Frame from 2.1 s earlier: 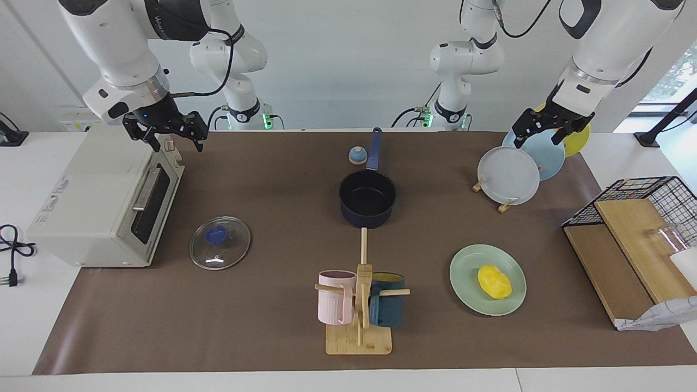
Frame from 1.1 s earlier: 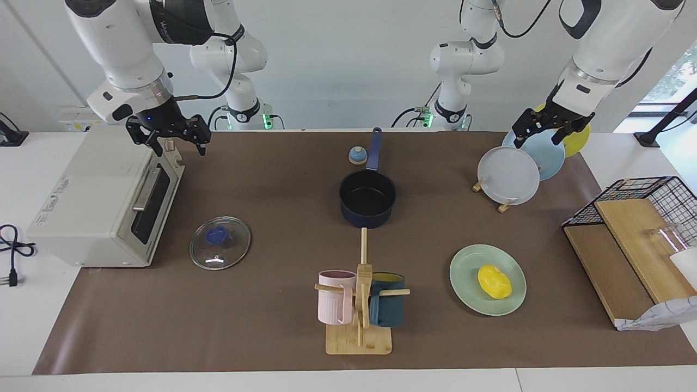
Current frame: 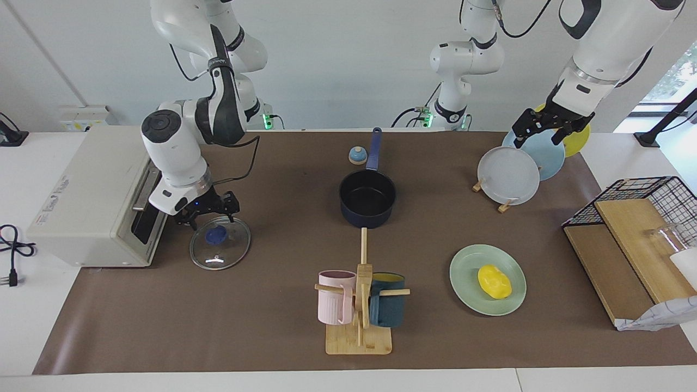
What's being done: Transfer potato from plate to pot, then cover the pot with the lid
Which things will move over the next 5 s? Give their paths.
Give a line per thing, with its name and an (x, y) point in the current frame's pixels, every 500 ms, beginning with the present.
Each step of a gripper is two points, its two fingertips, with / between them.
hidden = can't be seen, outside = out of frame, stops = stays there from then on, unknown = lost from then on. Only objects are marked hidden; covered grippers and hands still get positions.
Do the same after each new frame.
yellow potato: (494, 282) (494, 282) (494, 282) (494, 282) (494, 282) (495, 282) (495, 283) (498, 282) (501, 279) (455, 216) (390, 185)
glass lid with blue knob: (220, 243) (220, 243) (220, 243) (220, 243) (220, 243) (230, 239) (244, 234) (252, 232) stops
robot's left gripper: (520, 145)/(555, 142) (520, 145)/(555, 142) (519, 145)/(554, 142) (517, 154)/(553, 152) (494, 212)/(526, 209) (485, 265)/(514, 259) (488, 283)/(517, 276) (482, 286)/(510, 279) (488, 285)/(507, 280) (463, 206)/(484, 200) (366, 185)/(386, 182)
robot's right gripper: (197, 228)/(230, 221) (197, 233)/(230, 227) (201, 238)/(232, 232) (201, 241)/(232, 234) (205, 241)/(229, 236) (206, 239)/(228, 234) (228, 233)/(251, 228) (239, 229)/(262, 224) stops

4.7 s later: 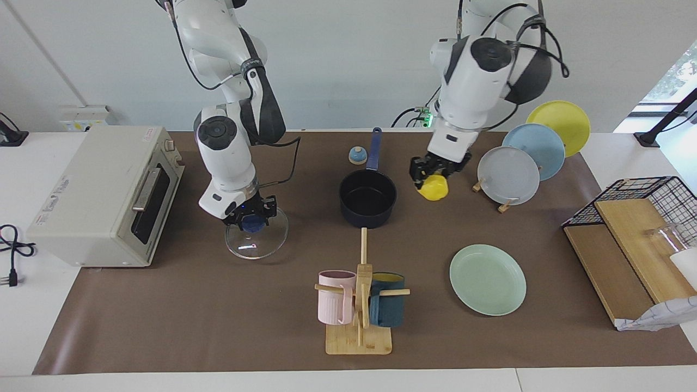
yellow potato: (433, 186) (370, 186) (366, 195) stops
glass lid with blue knob: (256, 231) (256, 231) (256, 231) (256, 231) (257, 230) (265, 227) (321, 205) (367, 189) stops
robot's left gripper: (420, 188)/(441, 183) (357, 187)/(376, 185) (353, 197)/(372, 195) (357, 198)/(375, 197) (354, 196)/(378, 196) (387, 185)/(418, 184) (501, 161)/(536, 158) (529, 133)/(566, 131) (518, 138)/(554, 136) stops
robot's right gripper: (243, 228)/(265, 224) (243, 228)/(265, 224) (243, 228)/(265, 224) (243, 228)/(265, 224) (243, 228)/(265, 224) (251, 224)/(274, 220) (309, 193)/(333, 193) (366, 182)/(387, 182) (359, 184)/(380, 184) stops

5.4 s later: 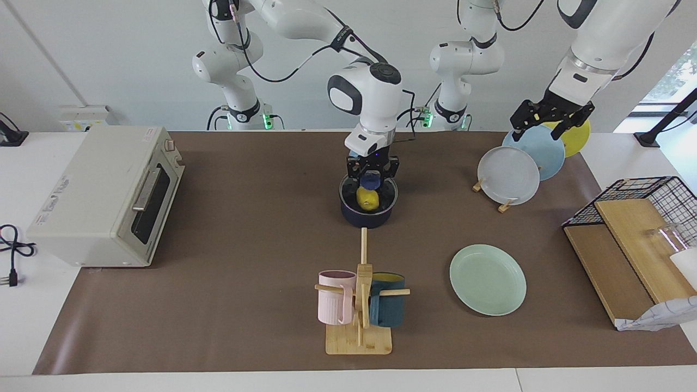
robot's right gripper: (359, 187)/(379, 187) (357, 186)/(381, 186) (342, 185)/(373, 186) (281, 172)/(317, 173) (207, 149)/(246, 150) (163, 139)/(203, 141) (151, 138)/(190, 141) (147, 136)/(186, 138) (139, 136)/(178, 137) stops

